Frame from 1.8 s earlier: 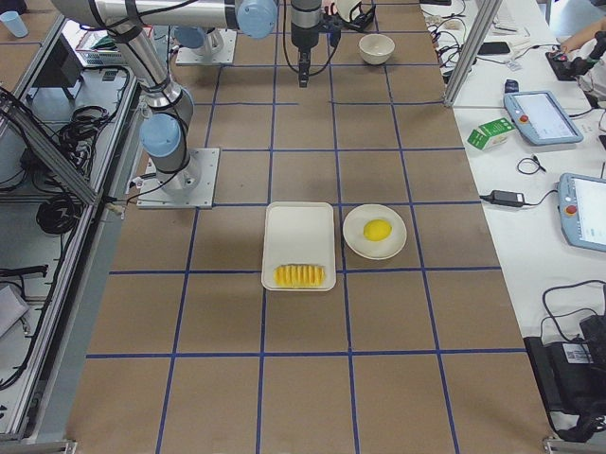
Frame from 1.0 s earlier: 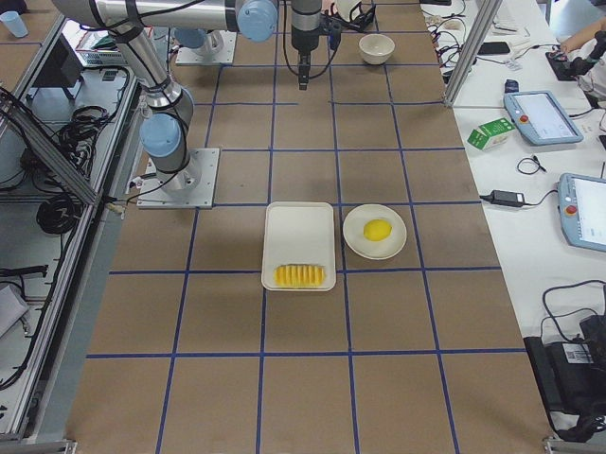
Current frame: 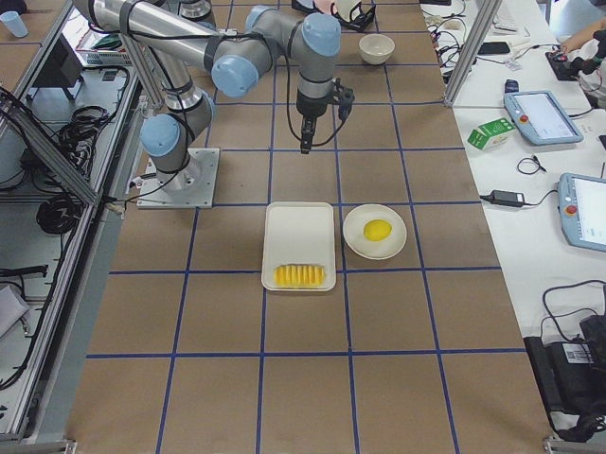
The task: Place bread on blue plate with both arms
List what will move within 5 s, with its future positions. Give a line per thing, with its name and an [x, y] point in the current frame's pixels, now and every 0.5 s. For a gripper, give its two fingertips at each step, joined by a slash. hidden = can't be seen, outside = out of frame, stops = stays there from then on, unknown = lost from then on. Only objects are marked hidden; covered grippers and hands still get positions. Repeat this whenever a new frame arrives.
ridged yellow bread: [299, 276] [299, 276] [299, 276] [299, 276] [299, 276] [298, 275] [297, 272] [299, 263] [307, 236] [315, 191] [316, 161]
robot's right gripper: [308, 131]/[305, 154] [300, 181]/[299, 208] [310, 232]/[311, 260] [313, 251]/[314, 279] [307, 260]/[307, 287] [302, 262]/[302, 288] [300, 272]/[300, 279] [301, 265]/[301, 269] [310, 237]/[310, 240] [317, 192]/[317, 195] [321, 156]/[321, 159]

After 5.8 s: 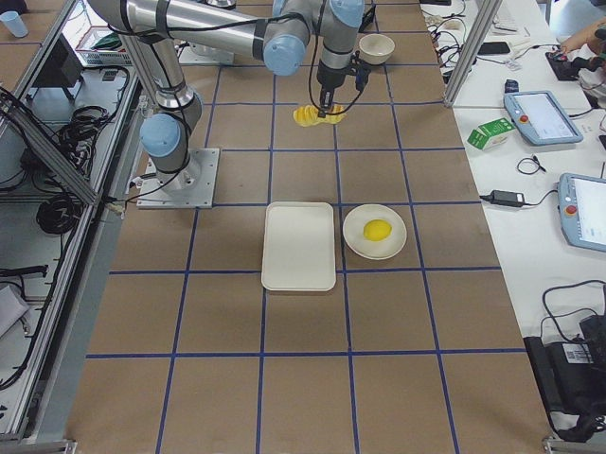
ridged yellow bread: [318, 114] [317, 108] [316, 101] [315, 96] [315, 93] [314, 92] [314, 91] [317, 91] [326, 92] [332, 90] [336, 87]
blue plate: hidden hidden hidden hidden [345, 25] [344, 47] [339, 70] [335, 89] [334, 96] stops
robot's left gripper: outside outside outside outside outside [316, 30]/[316, 30] [315, 61]/[315, 61] [315, 82]/[315, 82] [314, 92]/[314, 92] [325, 80]/[309, 82] [338, 46]/[316, 47]
robot's right gripper: [322, 114]/[322, 116] [319, 102]/[319, 104] [319, 98]/[319, 100] [318, 94]/[318, 96] [317, 91]/[317, 94] [318, 90]/[318, 92] [317, 89]/[317, 92] [318, 89]/[318, 91] [329, 93]/[329, 96] [335, 86]/[335, 88] [345, 80]/[345, 82]

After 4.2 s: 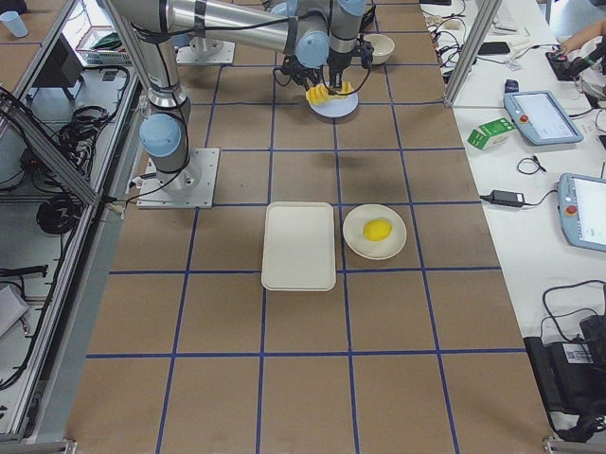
robot's left gripper: [319, 90]/[311, 91] [331, 67]/[311, 69] [340, 27]/[317, 28] [332, 7]/[308, 8] outside outside outside outside stops
robot's right gripper: [331, 91]/[331, 94] [341, 81]/[341, 83] [343, 83]/[343, 85] [334, 90]/[334, 91] [330, 93]/[330, 94] [329, 92]/[329, 98] [334, 81]/[334, 97] [348, 73]/[347, 91] [340, 67]/[338, 86] [327, 60]/[324, 79] [318, 61]/[314, 79]

